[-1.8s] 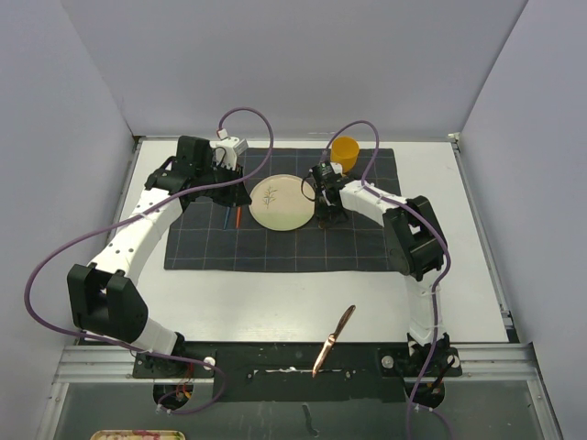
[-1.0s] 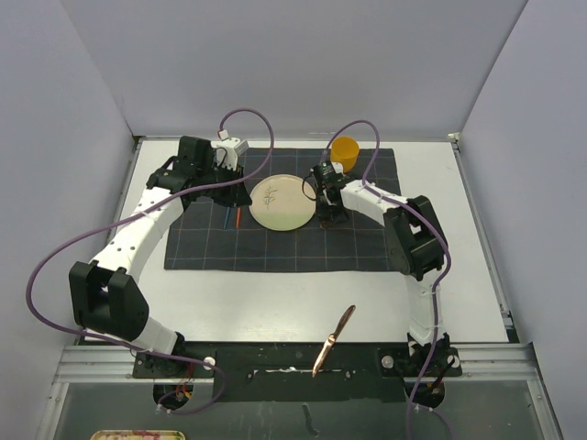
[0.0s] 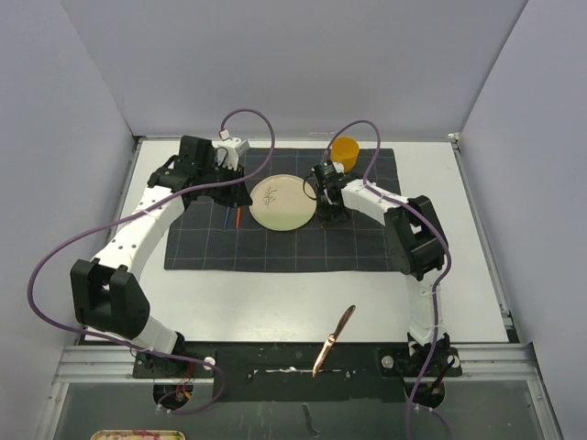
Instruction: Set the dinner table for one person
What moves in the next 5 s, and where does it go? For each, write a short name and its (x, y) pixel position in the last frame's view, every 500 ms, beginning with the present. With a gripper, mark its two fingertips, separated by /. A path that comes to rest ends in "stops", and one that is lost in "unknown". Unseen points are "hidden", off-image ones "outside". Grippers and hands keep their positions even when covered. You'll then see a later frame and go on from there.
robot's left gripper: (250, 201)/(252, 202) (250, 202)/(253, 202) (250, 201)/(253, 202) (251, 202)/(254, 203) (252, 202)/(254, 203) (252, 203)/(255, 204) (253, 203)/(255, 204) (252, 203)/(255, 205) (252, 202)/(256, 204) (239, 207)/(244, 209) (230, 210)/(235, 215)
robot's right gripper: (323, 216)/(327, 216) (323, 216)/(327, 216) (322, 216)/(328, 216) (323, 217)/(327, 217) (323, 217)/(326, 217) (323, 217)/(327, 217) (324, 218)/(328, 218) (322, 213)/(327, 213) (321, 207)/(327, 207) (334, 212)/(341, 209) (348, 267)/(349, 259)

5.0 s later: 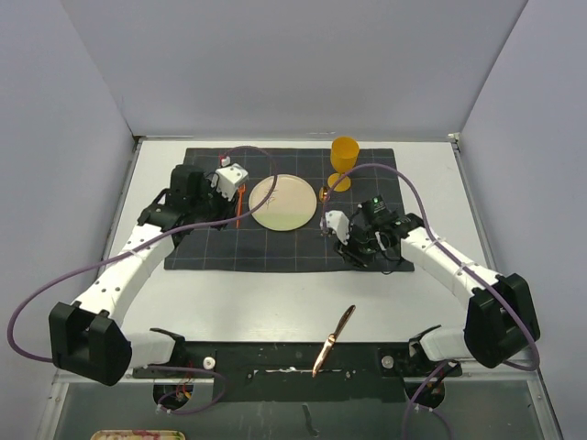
copper knife: (333, 340) (333, 340) (333, 340) (332, 341) (330, 341) (325, 338) (321, 335) stops
robot's left gripper: (230, 210)/(235, 214) (223, 223)/(229, 230) (203, 248)/(210, 256) (200, 249)/(207, 257) (202, 250)/(209, 259) (204, 252)/(210, 261) (206, 252)/(212, 261) (206, 252)/(212, 261) (202, 248)/(208, 257) stops
robot's right gripper: (346, 263)/(348, 255) (353, 315)/(349, 307) (352, 333)/(346, 325) (348, 330)/(341, 322) (344, 327)/(338, 319) (340, 323)/(334, 317) (337, 321)/(333, 316) (330, 316)/(328, 312) (340, 323)/(336, 317) (343, 322)/(339, 316) (334, 315)/(329, 307)

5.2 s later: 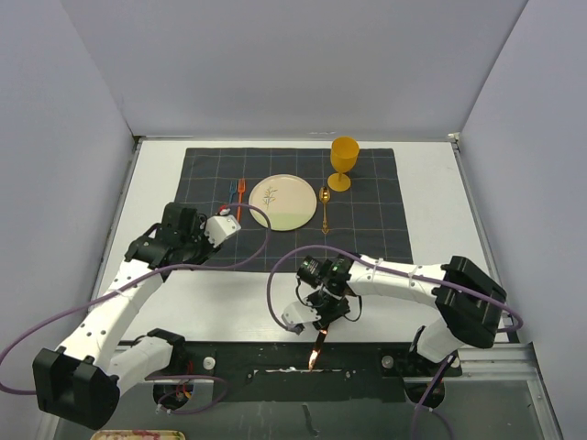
copper knife: (324, 334) (320, 331) (315, 327) (311, 324) (309, 321) (307, 319) (304, 311) (303, 278) (301, 250) (302, 240) (302, 240)
robot's left gripper: (198, 245)/(204, 255) (197, 247)/(204, 257) (198, 249)/(204, 259) (198, 250)/(205, 259) (196, 243)/(203, 253) (187, 230)/(195, 239) (167, 208)/(177, 215) (164, 205)/(174, 211) (165, 204)/(176, 210) (169, 204)/(179, 211) (183, 200)/(196, 207)
robot's right gripper: (334, 316)/(328, 308) (334, 316)/(327, 308) (332, 315)/(327, 308) (330, 315)/(327, 309) (325, 314)/(323, 308) (324, 314)/(322, 308) (321, 309)/(319, 302) (315, 290)/(315, 284) (313, 246)/(314, 244) (317, 243)/(318, 240) (325, 241)/(326, 235)

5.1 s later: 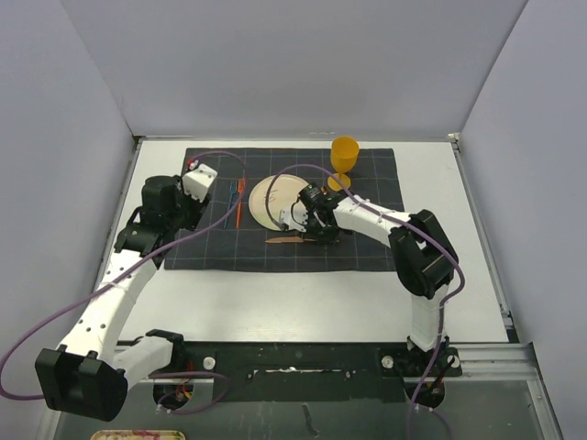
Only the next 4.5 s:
copper knife: (302, 240) (302, 240) (302, 240) (302, 240) (301, 240) (299, 241) (297, 244) (295, 247) stops
robot's left gripper: (184, 200)/(197, 208) (188, 205)/(200, 213) (190, 206)/(203, 215) (191, 207)/(205, 218) (193, 213)/(207, 223) (198, 216)/(203, 219) (199, 217)/(203, 220) (199, 217)/(204, 221) stops
robot's right gripper: (327, 239)/(327, 233) (322, 237)/(323, 231) (321, 242)/(322, 235) (318, 245)/(319, 237) (318, 243)/(318, 238) (315, 245)/(316, 241) (311, 251)/(311, 250) (308, 255)/(309, 250) (306, 255)/(307, 247) (303, 256)/(304, 247)

